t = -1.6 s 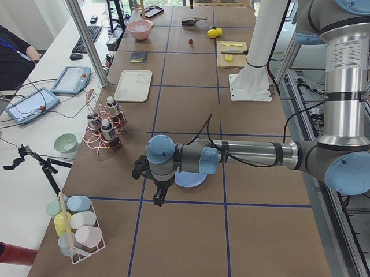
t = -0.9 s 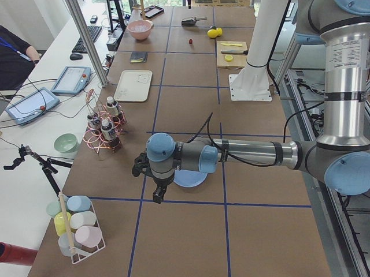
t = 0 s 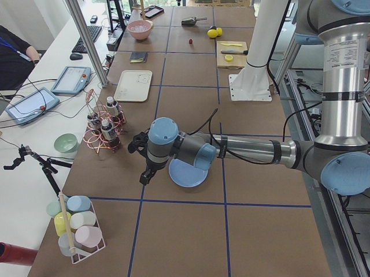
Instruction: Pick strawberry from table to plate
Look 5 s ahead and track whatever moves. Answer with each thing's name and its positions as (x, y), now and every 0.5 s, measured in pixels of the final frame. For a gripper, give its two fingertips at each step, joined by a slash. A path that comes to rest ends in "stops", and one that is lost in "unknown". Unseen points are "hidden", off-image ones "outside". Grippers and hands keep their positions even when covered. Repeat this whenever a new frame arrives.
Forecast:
blue plate: (188, 172) (188, 172) (188, 172) (189, 171) (189, 169) (189, 168) (189, 168) (188, 160) (187, 135) (186, 110) (186, 88)
robot's left gripper: (147, 181)/(160, 165) (138, 170)/(154, 157) (138, 164)/(155, 153) (150, 176)/(161, 162) (161, 187)/(166, 177) (173, 189)/(177, 178) (177, 190)/(182, 180) (179, 188)/(182, 182) (178, 174)/(178, 173) (174, 131)/(174, 131) (181, 98)/(181, 98)

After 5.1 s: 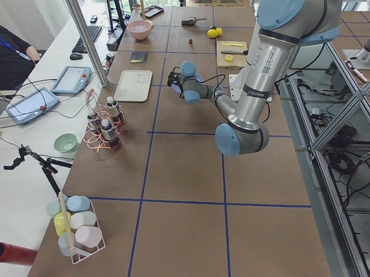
robot's left gripper: (183, 95)/(183, 95) (186, 93)/(186, 93) (186, 94)/(186, 93) (186, 96)/(186, 93) (172, 99)/(177, 89) (142, 117)/(152, 107) (127, 173)/(138, 158) (149, 202)/(157, 182) (153, 201)/(160, 181) (153, 201)/(160, 180) (156, 201)/(163, 181)
robot's right gripper: (181, 7)/(180, 2) (181, 7)/(180, 2) (181, 7)/(180, 2) (181, 6)/(180, 2) (177, 5)/(175, 0) (176, 5)/(173, 1) (177, 10)/(174, 6) (181, 18)/(178, 14) (187, 31)/(186, 25) (191, 43)/(189, 37) (191, 44)/(190, 39)

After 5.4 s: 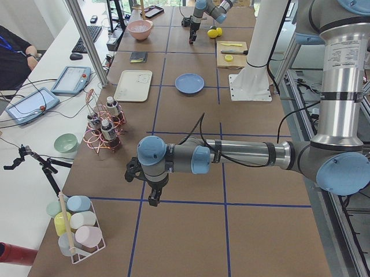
red strawberry: (190, 42) (187, 50) (184, 59) (186, 70) (190, 82) stops
robot's right gripper: (191, 44)/(190, 40) (187, 46)/(186, 44) (181, 58)/(181, 55) (186, 75)/(186, 72) (189, 84)/(190, 81) (188, 84)/(188, 82) (187, 85)/(188, 82) (189, 86)/(189, 82) (189, 87)/(189, 80) (176, 72)/(177, 64) (165, 37)/(164, 30)

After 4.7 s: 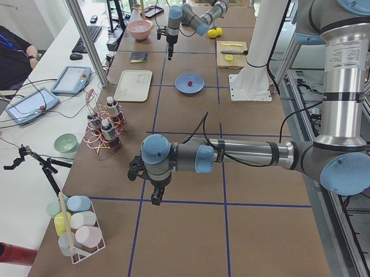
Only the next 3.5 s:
robot's right gripper: (170, 61)/(170, 53) (166, 25)/(164, 18) (181, 5)/outside (186, 1)/outside stops

